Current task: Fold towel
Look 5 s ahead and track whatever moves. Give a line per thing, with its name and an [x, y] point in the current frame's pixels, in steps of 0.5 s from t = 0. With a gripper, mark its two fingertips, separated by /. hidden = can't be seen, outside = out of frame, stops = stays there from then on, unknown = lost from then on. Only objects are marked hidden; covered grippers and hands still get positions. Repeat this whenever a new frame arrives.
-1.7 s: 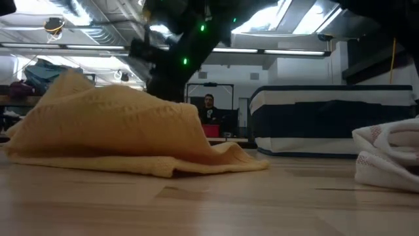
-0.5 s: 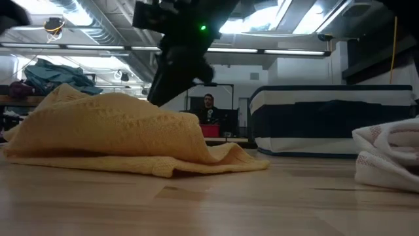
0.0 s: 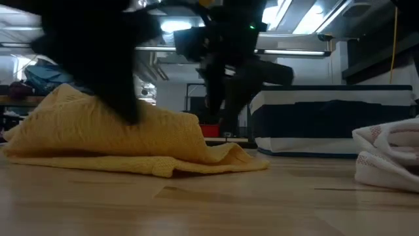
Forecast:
yellow towel: [121, 135] [124, 136] [124, 136] [124, 137] [124, 138] [123, 138] [122, 132] [108, 127] [94, 122] [84, 119] [79, 123]
left gripper: [131, 125]/[136, 119] [189, 123]/[195, 120] [208, 112]/[214, 107] [198, 123]/[215, 119] [185, 140]/[214, 138] [165, 138]/[185, 133] [164, 115]/[172, 111] [141, 99]/[147, 95] [117, 82]/[122, 80] [102, 78]/[106, 76] [88, 91]/[94, 91]
right gripper: [213, 116]/[224, 136] [242, 115]/[259, 123] [262, 107]/[279, 111] [268, 105]/[285, 108] [272, 105]/[289, 107] [272, 105]/[289, 107] [266, 107]/[283, 108] [267, 105]/[282, 107] [268, 104]/[281, 107] [271, 106]/[285, 108] [271, 109]/[285, 110]

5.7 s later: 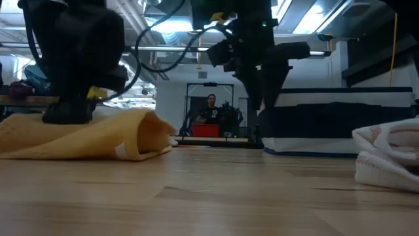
yellow towel: [75, 136] [74, 137] [74, 138] [74, 141] [76, 142] [82, 145] stops
left gripper: [60, 134]/[76, 134] [64, 115]/[82, 115] [52, 109]/[58, 107] [29, 135]/[38, 133] [20, 146]/[32, 144] [22, 115]/[38, 115] outside outside [0, 125]/[0, 122] [0, 125]/[0, 122] [0, 128]/[0, 125]
right gripper: [257, 111]/[269, 114] [204, 109]/[209, 111] [154, 94]/[158, 97] [156, 137]/[161, 140] [198, 156]/[205, 159] [254, 154]/[268, 151] [241, 124]/[260, 119] [194, 110]/[214, 110] [153, 117]/[172, 123] stops

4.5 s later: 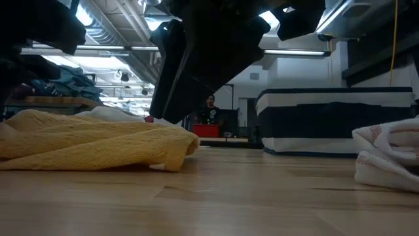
yellow towel: [83, 144] [83, 144] [83, 144] [82, 144] [82, 145] [81, 146] [86, 145] [87, 119] [82, 88] [77, 85] [91, 88]
left gripper: [0, 125]/[0, 122] [0, 128]/[0, 125] [0, 131]/[2, 126] [0, 136]/[5, 130] [0, 151]/[14, 144] [0, 167]/[24, 157] [10, 167]/[18, 161] outside outside outside outside
right gripper: [154, 118]/[172, 124] [154, 118]/[171, 125] [152, 117]/[169, 125] [152, 120]/[167, 129] [153, 135]/[166, 149] [155, 151]/[164, 169] [172, 160]/[177, 170] [167, 91]/[172, 96] [144, 0]/[149, 0] [160, 19]/[166, 24] outside

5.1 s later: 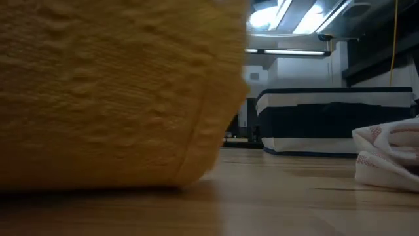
yellow towel: [95, 88] [68, 99] [59, 121] [59, 132] [64, 136] [69, 139] [79, 140] [82, 140] [82, 143] [82, 148] [82, 150]
right gripper: outside [113, 10]/[119, 14] [116, 60]/[122, 64] [120, 85]/[126, 90] [111, 105]/[119, 110] [101, 125]/[113, 130] [117, 129]/[128, 135] [106, 84]/[114, 97] [101, 78]/[109, 93] [106, 114]/[115, 123] [103, 120]/[115, 129]

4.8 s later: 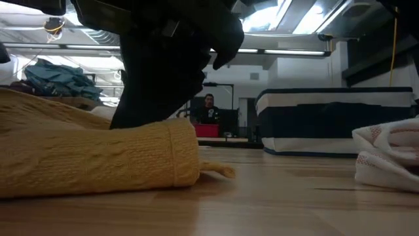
right gripper: [109, 135]/[119, 142] [96, 98]/[110, 110] [124, 114]/[132, 121] [118, 121]/[127, 128] [112, 123]/[121, 129] [124, 102]/[132, 106] [149, 91]/[158, 95] [175, 79]/[183, 84] [181, 94]/[190, 98] [177, 135]/[188, 140] [197, 144]/[207, 149]

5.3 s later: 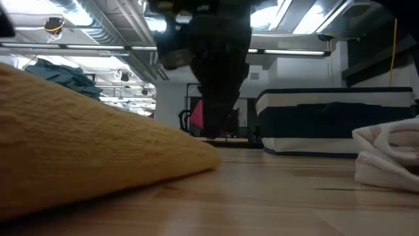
left gripper: outside [0, 59]/[0, 56] [0, 52]/[1, 48] [58, 21]/[63, 19] [81, 22]/[86, 20] [84, 27]/[89, 26] [68, 29]/[74, 28] [44, 49]/[52, 47] [29, 92]/[43, 89] [13, 117]/[29, 111] [8, 123]/[24, 117]
right gripper: [206, 136]/[213, 140] [259, 90]/[264, 92] outside outside outside outside outside [226, 0]/[245, 14] [224, 31]/[247, 71] [196, 86]/[224, 127] [176, 115]/[204, 151]

